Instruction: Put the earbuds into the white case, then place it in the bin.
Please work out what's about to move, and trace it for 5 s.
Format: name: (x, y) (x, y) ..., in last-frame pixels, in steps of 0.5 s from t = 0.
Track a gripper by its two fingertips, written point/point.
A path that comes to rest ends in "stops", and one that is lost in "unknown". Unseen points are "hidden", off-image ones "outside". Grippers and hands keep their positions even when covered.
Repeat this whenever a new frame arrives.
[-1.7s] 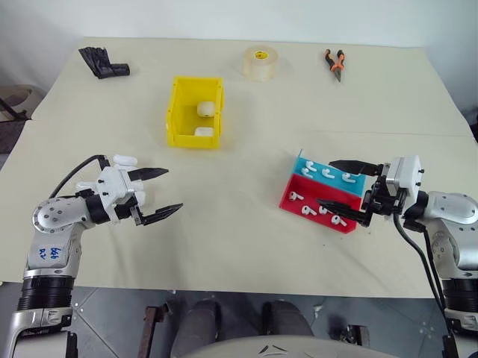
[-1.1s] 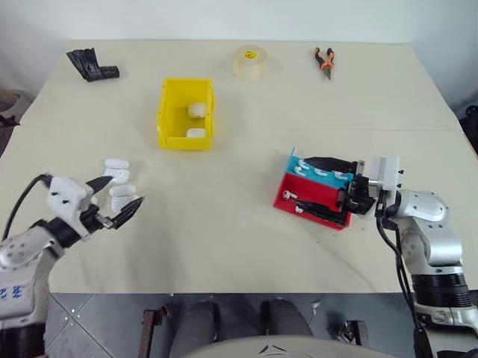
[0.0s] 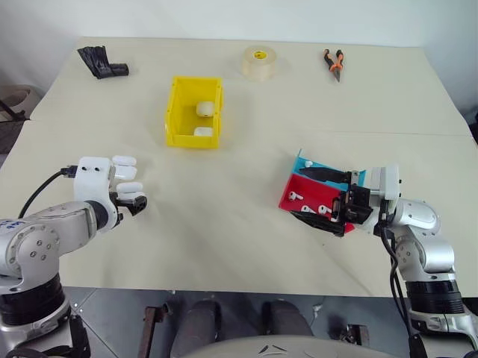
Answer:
white earbud case: (130, 195) (131, 195) (133, 196) (140, 195) (170, 191) (207, 192) (257, 215) (272, 228) stops
white earbud: hidden hidden hidden (347, 177) (349, 178) (350, 178) (350, 178) (352, 179) (356, 181) hidden hidden
left gripper: (114, 196)/(146, 199) (116, 198)/(148, 200) (119, 200)/(149, 201) (127, 199)/(155, 202) (162, 189)/(184, 205) (203, 184)/(219, 212) (258, 199)/(265, 238) (278, 210)/(278, 249) stops
right gripper: (298, 170)/(289, 212) (297, 170)/(287, 212) (297, 171)/(286, 212) (298, 169)/(285, 210) (309, 162)/(293, 202) (328, 163)/(309, 201) (363, 185)/(342, 220) (365, 199)/(347, 231) (353, 207)/(339, 233) (346, 209)/(340, 227) (343, 211)/(340, 225)

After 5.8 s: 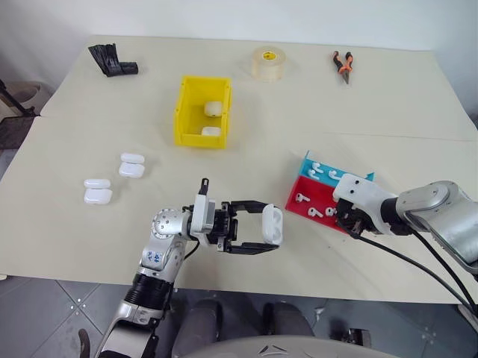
white earbud case: (273, 225) (270, 217) (267, 207) (277, 195) (278, 195) (277, 195) (277, 195) (276, 194) (269, 181) (267, 189) (272, 192)
white earbud: hidden hidden (309, 189) (288, 175) (289, 177) (288, 180) (285, 184) (282, 187) (274, 174) (272, 182) (276, 184)
left gripper: (276, 207)/(279, 246) (274, 200)/(277, 239) (270, 191)/(275, 231) (278, 184)/(285, 222) (279, 185)/(285, 221) (278, 184)/(285, 220) (278, 185)/(285, 219) (276, 183)/(284, 217) (272, 170)/(276, 202) (270, 180)/(276, 213) (273, 182)/(281, 215)
right gripper: (340, 216)/(338, 223) (327, 201)/(322, 210) (311, 181)/(303, 193) (290, 165)/(280, 176) (291, 166)/(282, 177) (297, 162)/(282, 181) (303, 157)/(281, 186) (310, 153)/(282, 192) (329, 181)/(313, 208) (349, 175)/(327, 201) (356, 168)/(339, 195)

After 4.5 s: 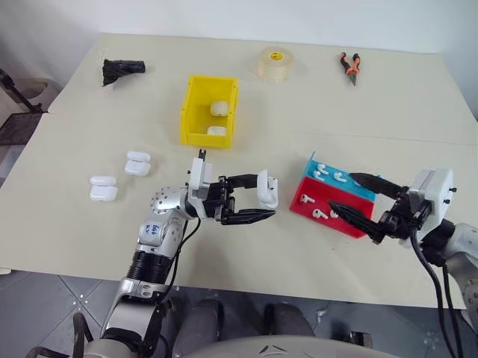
white earbud case: (267, 189) (272, 192) (276, 194) (276, 193) (276, 191) (276, 191) (269, 188) (275, 183) (277, 180) (277, 188) (276, 198)
white earbud: (272, 182) (276, 184) (281, 187) (280, 186) (280, 184) (280, 183) (274, 181) (280, 176) (284, 172) hidden hidden
white earbud: (360, 183) (360, 182) (360, 182) (359, 181) (357, 179) (355, 177) (338, 166) (305, 164) (286, 181) hidden hidden
left gripper: (270, 180)/(276, 213) (273, 182)/(281, 215) (276, 184)/(286, 217) (276, 183)/(287, 217) (275, 182)/(287, 214) (275, 181)/(288, 214) (269, 178)/(281, 211) (274, 175)/(286, 207) (278, 172)/(289, 204) (278, 177)/(285, 209) (279, 183)/(280, 215)
right gripper: (349, 175)/(327, 201) (356, 168)/(339, 195) (364, 162)/(350, 188) (360, 169)/(354, 187) (356, 173)/(353, 183) (353, 172)/(351, 180) (337, 161)/(334, 171) (305, 156)/(300, 166) (285, 175)/(281, 184) (282, 179)/(278, 187) (278, 184)/(275, 190)

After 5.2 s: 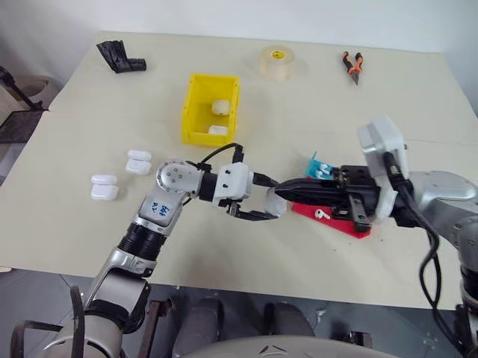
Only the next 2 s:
white earbud case: (276, 202) (268, 183) (240, 152) (202, 120) (212, 120)
left gripper: (279, 185)/(279, 217) (266, 169)/(274, 197) (235, 145)/(251, 164) (192, 118)/(216, 124) (196, 109)/(228, 113)
right gripper: (277, 186)/(274, 192) (301, 175)/(295, 185) (342, 167)/(326, 185) (355, 161)/(324, 194) (344, 157)/(314, 190)

